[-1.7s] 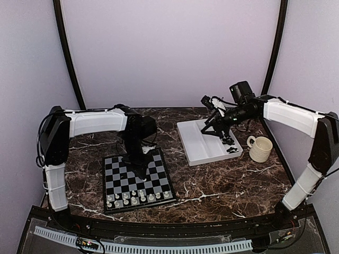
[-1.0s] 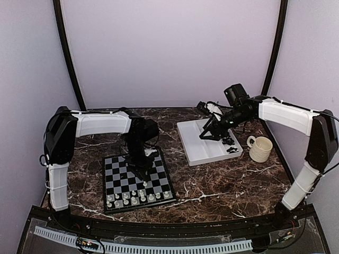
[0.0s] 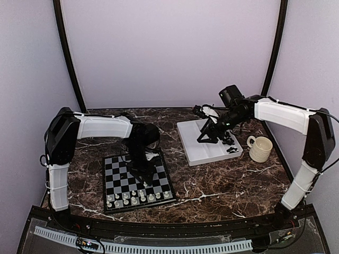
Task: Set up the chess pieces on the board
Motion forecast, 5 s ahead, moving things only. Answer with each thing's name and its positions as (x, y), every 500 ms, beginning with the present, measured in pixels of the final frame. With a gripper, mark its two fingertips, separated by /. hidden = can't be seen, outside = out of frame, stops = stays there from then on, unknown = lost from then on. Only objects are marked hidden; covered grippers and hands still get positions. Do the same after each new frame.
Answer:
white pawn: (145, 184) (148, 185) (150, 187) (150, 188) stops
white pawn: (198, 124) (198, 124) (198, 124) (198, 124) (198, 124) (198, 124) (198, 124) (201, 128) (203, 131) stops
white divided tray: (209, 141) (209, 141) (209, 141) (209, 141) (209, 141) (209, 141) (209, 141) (209, 146) (209, 149) stops
robot's left gripper: (144, 183)/(151, 185) (148, 187)/(155, 189) (153, 183)/(158, 184) (153, 188)/(157, 189) (154, 186)/(158, 187) (152, 139)/(160, 142) (160, 127)/(168, 129) (159, 129)/(166, 132) (158, 131)/(166, 133) stops
robot's right gripper: (198, 141)/(202, 132) (197, 142)/(201, 133) (197, 143)/(201, 134) (195, 145)/(198, 135) (194, 146)/(198, 136) (203, 122)/(208, 114) (212, 139)/(214, 137) (209, 167)/(209, 164) (208, 129)/(212, 125) (205, 133)/(209, 130) (204, 135)/(209, 132)

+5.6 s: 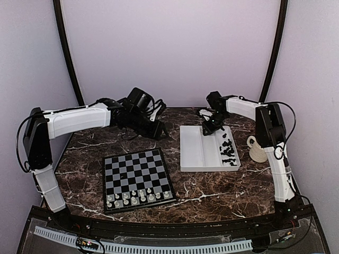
white pawn: (203, 132) (205, 133) (207, 135) (204, 135) (195, 134) (191, 133) (188, 132) (188, 132) (180, 143) (160, 168) (157, 182)
robot's left gripper: (160, 135)/(168, 136) (160, 137)/(168, 138) (160, 138)/(168, 139) (162, 140)/(169, 142) (173, 130)/(179, 128) (185, 135)/(188, 130) (187, 133)/(189, 128) (188, 132)/(188, 131) (180, 138)/(181, 138) (158, 167)/(159, 169) (156, 180)/(156, 182)
robot's right gripper: (205, 135)/(209, 132) (207, 135)/(211, 133) (210, 136)/(212, 135) (209, 135)/(211, 134) (197, 132)/(198, 130) (193, 135)/(193, 132) (189, 134)/(190, 132) (189, 135)/(190, 133) (197, 137)/(199, 130) (209, 143)/(213, 136) (210, 141)/(214, 134)

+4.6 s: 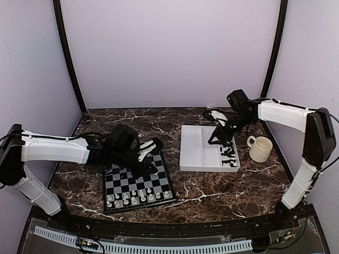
white pawn: (157, 172) (157, 183) (156, 189) stops
robot's left gripper: (156, 170)/(157, 171) (156, 181)/(156, 183) (157, 185)/(157, 187) (158, 187)/(158, 188) (156, 185)/(158, 190) (156, 167)/(160, 175) (157, 127)/(164, 132) (160, 130)/(167, 135) (161, 133)/(168, 138) (162, 133)/(169, 138) (171, 125)/(177, 123)
robot's right gripper: (209, 143)/(213, 135) (210, 141)/(214, 134) (208, 143)/(213, 135) (207, 146)/(211, 137) (206, 146)/(211, 137) (211, 121)/(217, 113) (210, 131)/(214, 128) (205, 131)/(209, 128) (204, 133)/(205, 132) (208, 137)/(209, 136) (203, 131)/(203, 130)

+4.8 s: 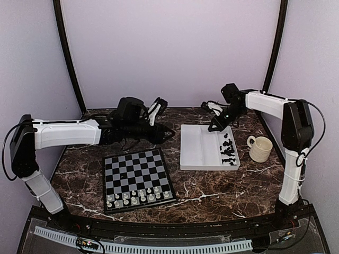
white pawn: (208, 130) (197, 133) (179, 153) (155, 190) (159, 189) (159, 189) (159, 189) (159, 189) (159, 189) (159, 189) (160, 180)
robot's left gripper: (167, 130)/(174, 133) (178, 130)/(182, 125) (185, 135)/(187, 130) (186, 137)/(189, 132) (179, 124)/(183, 121) (136, 128)/(141, 127) (130, 132)/(135, 129) (128, 134)/(133, 131) (128, 134)/(133, 132) stops
robot's right gripper: (209, 130)/(210, 130) (197, 134)/(197, 134) (191, 134)/(192, 133) (191, 135)/(192, 133) (193, 134)/(195, 127) (171, 167)/(171, 161) (162, 187)/(160, 181) (161, 189)/(160, 183) (162, 189)/(161, 184) (161, 189)/(161, 186) (165, 178)/(165, 177)

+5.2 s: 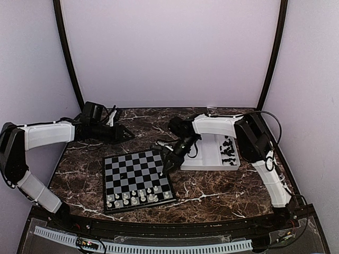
white pawn: (161, 174) (159, 170) (158, 167) (158, 167) (158, 167) (158, 167) (163, 167) (167, 173) (164, 188) stops
robot's left gripper: (129, 138)/(134, 136) (142, 152)/(146, 154) (151, 161)/(155, 165) (153, 165)/(157, 170) (156, 163)/(159, 167) (157, 165)/(159, 166) (159, 160)/(160, 161) (170, 179)/(171, 181) (164, 186)/(165, 188) stops
robot's right gripper: (164, 173)/(165, 172) (162, 168)/(163, 168) (161, 167)/(161, 167) (161, 166)/(161, 167) (161, 166)/(161, 167) (161, 166)/(161, 167) (171, 156)/(173, 155) (200, 150)/(203, 145) stops

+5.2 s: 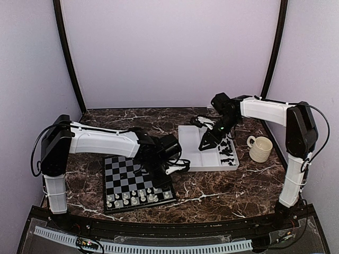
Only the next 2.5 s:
robot's left gripper: (165, 184)/(167, 188) (172, 150)/(177, 158) (166, 141)/(172, 147) (157, 137)/(164, 143) (131, 117)/(150, 122) (132, 118)/(145, 119)
robot's right gripper: (200, 149)/(204, 144) (210, 147)/(213, 142) (205, 170)/(206, 164) (202, 158)/(206, 152) (209, 106)/(219, 98) (208, 139)/(209, 134)

